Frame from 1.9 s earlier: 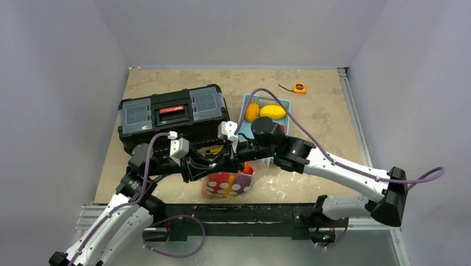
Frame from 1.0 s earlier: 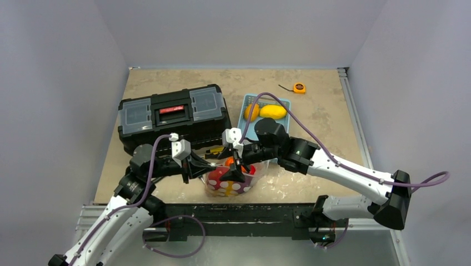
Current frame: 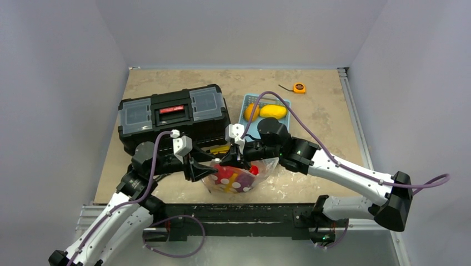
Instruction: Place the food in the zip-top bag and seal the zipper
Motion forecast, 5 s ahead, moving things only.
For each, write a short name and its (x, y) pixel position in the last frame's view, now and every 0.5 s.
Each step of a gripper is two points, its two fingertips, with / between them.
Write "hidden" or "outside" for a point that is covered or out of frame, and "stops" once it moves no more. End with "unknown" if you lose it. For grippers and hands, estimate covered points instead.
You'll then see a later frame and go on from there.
robot's left gripper: (216, 158)/(218, 169) (217, 164)/(217, 164) (217, 164)/(217, 165) (217, 163)/(217, 164) (214, 163)/(214, 163) (210, 159)/(210, 160) (197, 155)/(198, 155) (202, 142)/(209, 167) (231, 156)/(230, 174) (231, 156)/(232, 169) (228, 162)/(228, 163)
robot's right gripper: (220, 164)/(220, 162) (218, 167)/(218, 160) (214, 165)/(214, 160) (213, 162)/(213, 158) (215, 160)/(215, 158) (231, 161)/(231, 159) (240, 163)/(240, 162) (238, 164)/(238, 163) (237, 164)/(238, 163) (237, 164)/(238, 163) (241, 163)/(241, 161)

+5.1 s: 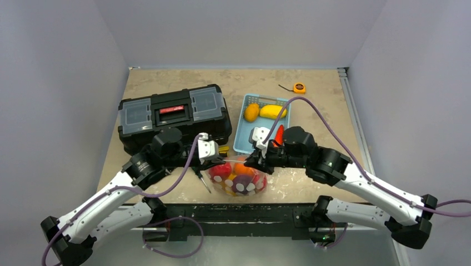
polka-dot zip-top bag of food: (238, 176) (236, 176) (235, 176) (232, 176) (233, 178) (233, 179) (234, 175) (238, 159) (268, 124) (310, 109) (311, 119)
robot's left gripper: (225, 160)/(225, 161) (222, 157)/(222, 158) (219, 157)/(219, 158) (221, 161)/(221, 162) (222, 162)/(222, 163) (222, 163)/(222, 164) (220, 155)/(222, 168) (187, 127)/(205, 148) (188, 127)/(207, 146) (193, 128)/(210, 149) (196, 130)/(212, 151)
robot's right gripper: (245, 162)/(246, 160) (264, 163)/(264, 161) (271, 165)/(272, 163) (259, 166)/(267, 147) (231, 171)/(236, 152) (228, 162)/(230, 157) (230, 160)/(230, 159) (234, 146)/(235, 145) (281, 96)/(282, 96) (325, 88)/(327, 88) (327, 97)/(328, 98)

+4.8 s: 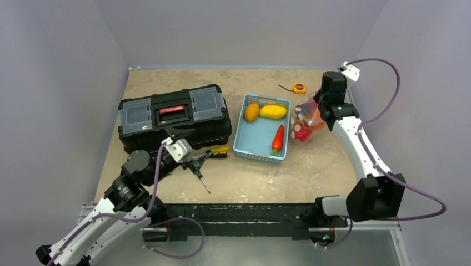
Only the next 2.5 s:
polka-dot zip-top bag of food: (310, 118) (315, 120) (322, 127) stops
robot's left gripper: (195, 130)/(212, 151) (197, 130)/(212, 152) (198, 131)/(213, 153) (198, 131)/(213, 153) (198, 130)/(214, 153) (140, 110)/(170, 126)
robot's right gripper: (325, 93)/(326, 94) (331, 96)/(332, 97) (332, 102)/(333, 103) (327, 102)/(338, 107) (326, 97)/(348, 106) (331, 87)/(360, 90)

